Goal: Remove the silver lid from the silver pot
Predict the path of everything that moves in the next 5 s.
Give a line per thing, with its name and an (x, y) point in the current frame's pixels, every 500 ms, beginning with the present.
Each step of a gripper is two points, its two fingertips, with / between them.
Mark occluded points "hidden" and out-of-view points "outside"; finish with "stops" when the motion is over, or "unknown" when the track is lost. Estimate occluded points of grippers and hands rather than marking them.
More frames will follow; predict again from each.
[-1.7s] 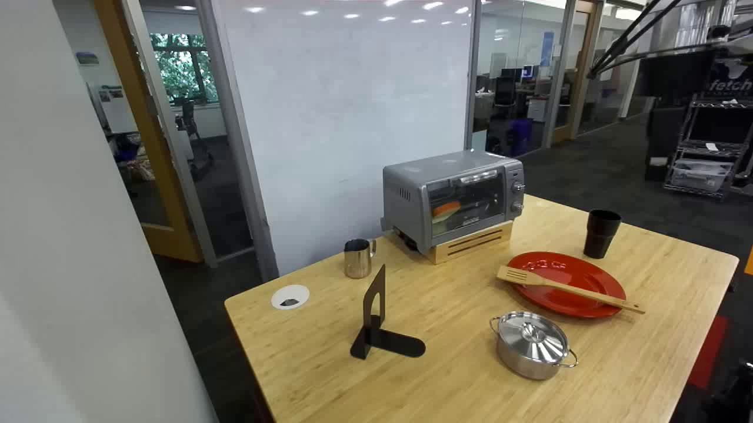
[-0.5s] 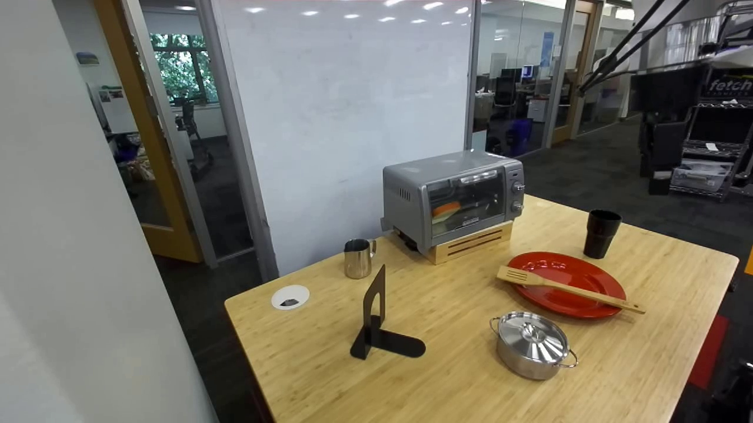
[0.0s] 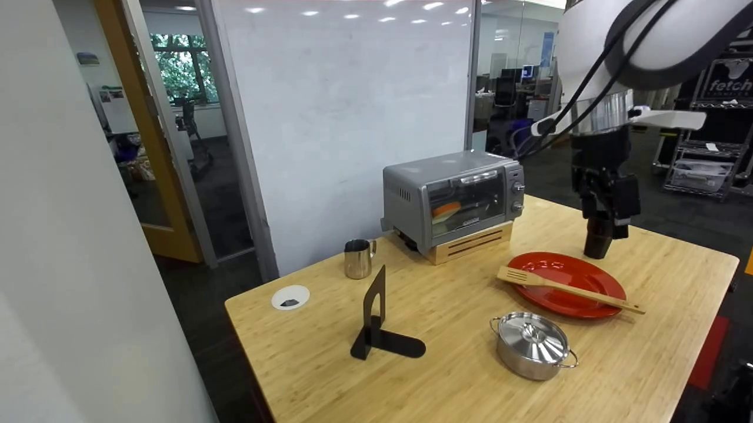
gripper: (590, 215)/(618, 234) (577, 236)/(610, 256) (572, 240)/(611, 259) (554, 279)/(604, 292) (546, 297)/(600, 300) (537, 297)/(590, 296) (512, 299)/(563, 303) (496, 317)/(547, 323) (511, 329)/(562, 328) (517, 322)/(564, 317) (521, 320)/(567, 314)

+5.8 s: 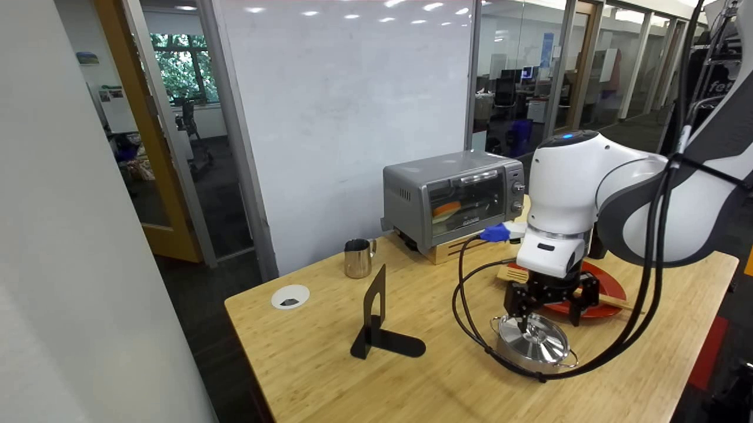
silver lid: (533, 336) (533, 336) (533, 336) (530, 332) (526, 333) (526, 333) (530, 317) (533, 294) (517, 270) (485, 263) (467, 272)
gripper: (524, 327)/(569, 320) (521, 330)/(565, 322) (519, 335)/(553, 329) (521, 330)/(534, 328) (527, 331)/(528, 331) (526, 331)/(528, 331) (531, 314)/(532, 314) (534, 291)/(536, 291) (519, 266)/(520, 267) (484, 260)/(485, 260) (465, 269)/(467, 269)

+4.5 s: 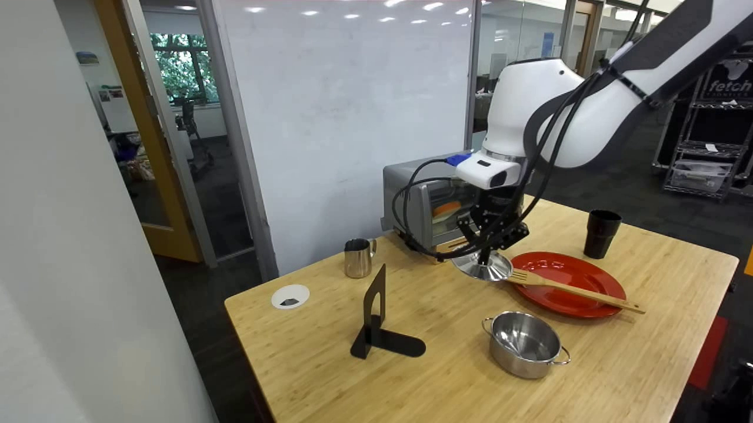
silver lid: (482, 263) (466, 273) (465, 285) (466, 297) (466, 303) (467, 304) (463, 305) (458, 306) stops
gripper: (482, 260)/(483, 260) (465, 270)/(466, 270) (463, 285)/(464, 285) (465, 298)/(466, 298) (467, 300)/(469, 300) (468, 301)/(469, 301) (464, 300)/(466, 300) (458, 300)/(468, 300) (445, 293)/(476, 296) (444, 275)/(485, 279) (465, 263)/(512, 271)

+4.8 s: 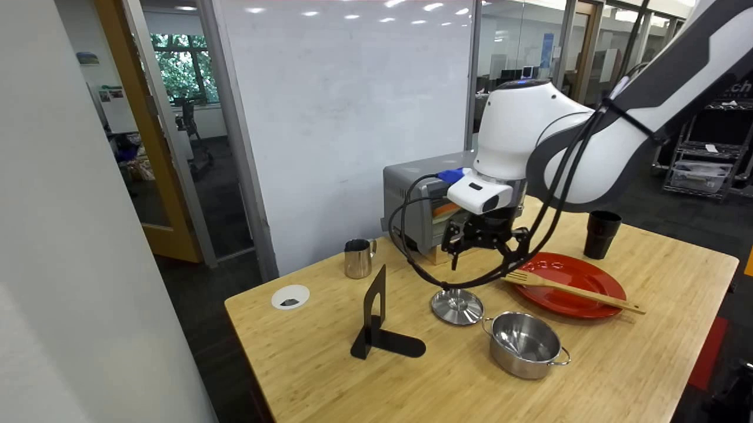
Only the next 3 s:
gripper: (455, 266)/(500, 271) (484, 258)/(537, 270) (519, 226)/(575, 250) (548, 197)/(594, 227) (576, 185)/(604, 215) (591, 200)/(604, 230) (588, 206)/(601, 236)

